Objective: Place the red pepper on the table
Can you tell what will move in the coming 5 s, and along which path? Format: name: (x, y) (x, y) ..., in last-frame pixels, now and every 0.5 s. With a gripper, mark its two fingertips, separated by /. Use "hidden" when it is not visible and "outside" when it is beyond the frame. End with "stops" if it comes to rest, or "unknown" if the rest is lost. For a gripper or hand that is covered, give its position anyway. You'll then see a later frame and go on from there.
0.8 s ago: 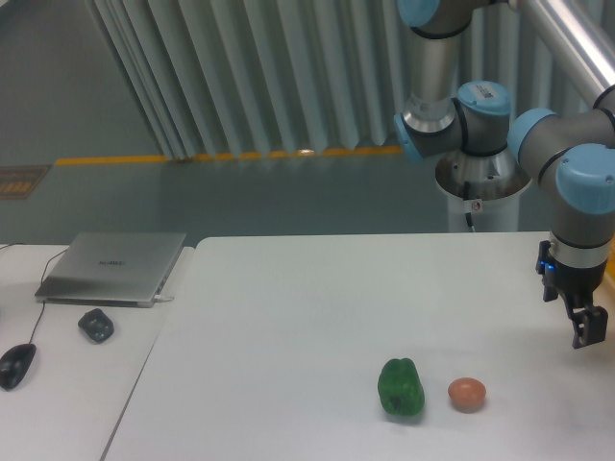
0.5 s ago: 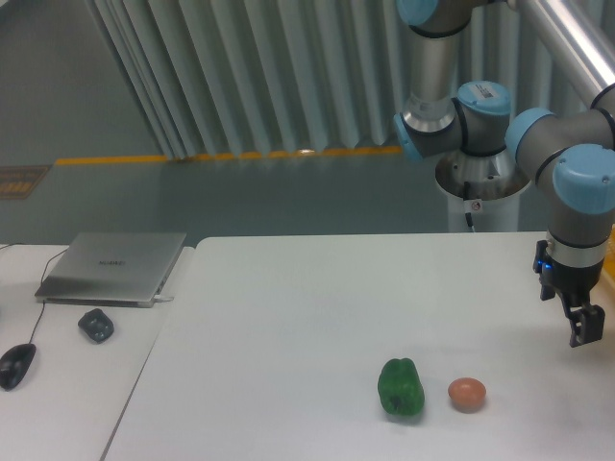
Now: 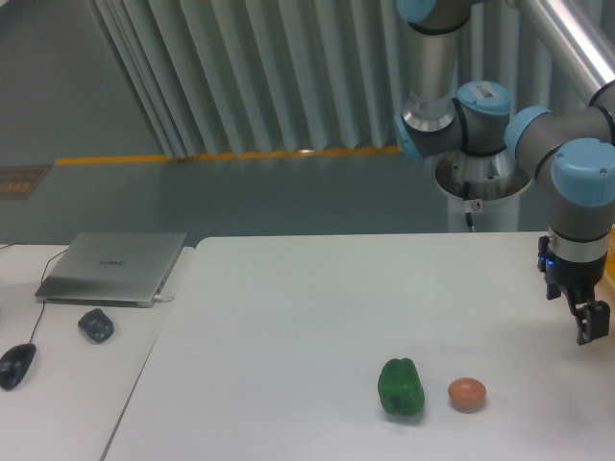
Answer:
gripper: (588, 338)/(557, 298) (594, 344)/(557, 308) outside/(587, 302) outside outside outside outside outside outside outside outside

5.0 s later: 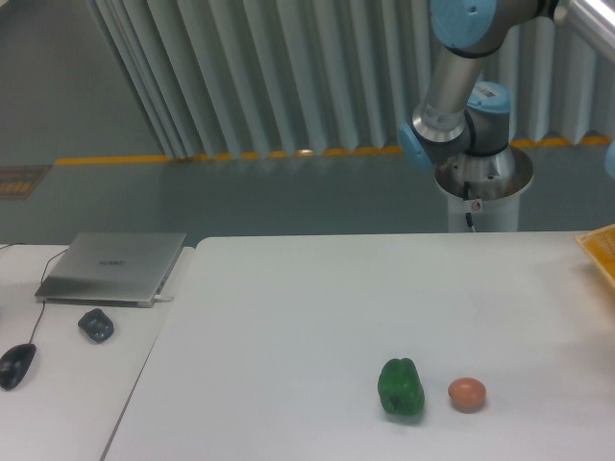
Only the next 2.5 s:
red pepper: hidden hidden hidden (558, 347) (538, 362) (528, 365)
gripper: outside outside outside/(600, 306) (575, 359)/(551, 334) (561, 369)/(538, 345) (550, 374)/(525, 346)

